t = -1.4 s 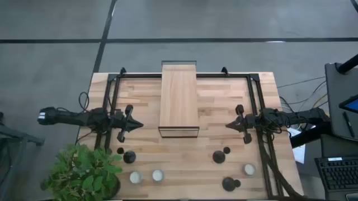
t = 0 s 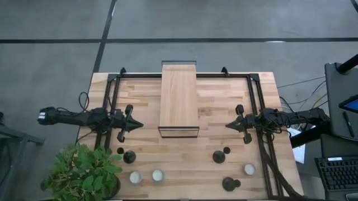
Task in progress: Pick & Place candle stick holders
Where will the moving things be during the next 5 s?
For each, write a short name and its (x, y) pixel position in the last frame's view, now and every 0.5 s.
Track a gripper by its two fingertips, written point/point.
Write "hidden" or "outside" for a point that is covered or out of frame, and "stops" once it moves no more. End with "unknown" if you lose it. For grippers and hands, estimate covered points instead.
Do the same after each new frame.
robot's right gripper: (226, 126)/(226, 126) (226, 126)/(226, 126) (226, 125)/(226, 125) (227, 118)/(227, 118) (229, 119)/(229, 119) (233, 140)/(233, 140) (231, 151)/(231, 151) (230, 150)/(227, 147) (230, 153)/(226, 149) (225, 155)/(222, 151) (221, 159)/(219, 156)

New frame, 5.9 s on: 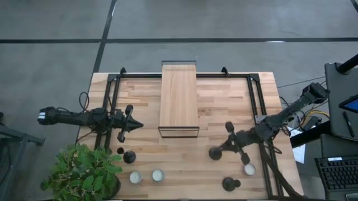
black candlestick holder: (219, 151) (207, 111) (195, 76) (180, 64) (171, 59) stops
robot's right gripper: (218, 149)/(218, 148) (211, 104)/(211, 104) (190, 64)/(190, 64) (175, 52)/(176, 52) (165, 51)/(165, 51) (162, 52)/(162, 52) (162, 53)/(162, 53) (162, 53)/(162, 53) (164, 59)/(166, 55) (178, 71)/(181, 66) (199, 103)/(199, 97)

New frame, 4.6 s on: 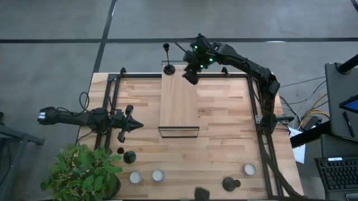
robot's right gripper: (183, 77)/(184, 72) (204, 109)/(203, 103) (227, 137)/(227, 130) (237, 165)/(237, 157) (245, 179)/(245, 171) (241, 189)/(243, 181) (236, 189)/(237, 181) (232, 186)/(233, 179) (231, 186)/(232, 182) (231, 183)/(231, 183) (232, 186)/(232, 186)

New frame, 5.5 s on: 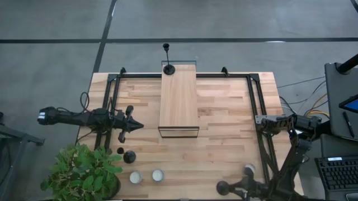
black candlestick holder: (225, 188) (225, 188) (224, 186) (221, 177) (217, 153) (218, 120) (210, 99) (198, 83) (191, 74) (186, 66) (182, 61)
robot's right gripper: (229, 190)/(230, 186) (227, 189)/(228, 183) (225, 185)/(225, 184) (222, 176)/(222, 176) (218, 152)/(218, 152) (221, 114)/(221, 114) (214, 92)/(214, 91) (199, 79)/(199, 79) (187, 66)/(187, 66) (180, 59)/(180, 59) (181, 56)/(182, 56)

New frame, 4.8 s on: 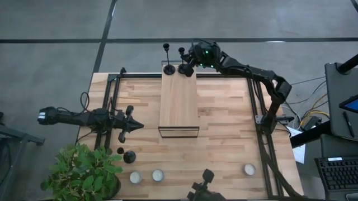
robot's right gripper: (181, 57)/(182, 57) (182, 57)/(182, 56) (181, 58)/(181, 57) (181, 58)/(181, 57) (182, 68)/(184, 64) (186, 81)/(187, 76) (198, 113)/(199, 108) (218, 147)/(219, 143) (242, 163)/(243, 159) (250, 165)/(252, 162) (248, 166)/(250, 163)

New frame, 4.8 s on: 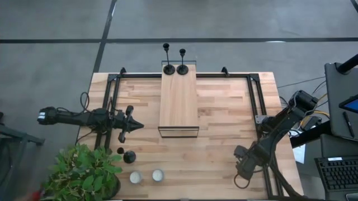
pale candle in glass holder: hidden hidden hidden hidden hidden hidden (211, 142) (207, 134) (198, 120) (192, 115) (192, 118)
robot's right gripper: (248, 167)/(249, 164) (249, 165)/(250, 163) (249, 165)/(250, 162) (249, 164)/(249, 164) (245, 164)/(245, 164) (233, 156)/(233, 156) (219, 144)/(219, 144) (208, 125)/(208, 125) (203, 108)/(203, 108) (195, 111)/(195, 111) (195, 115)/(195, 115)

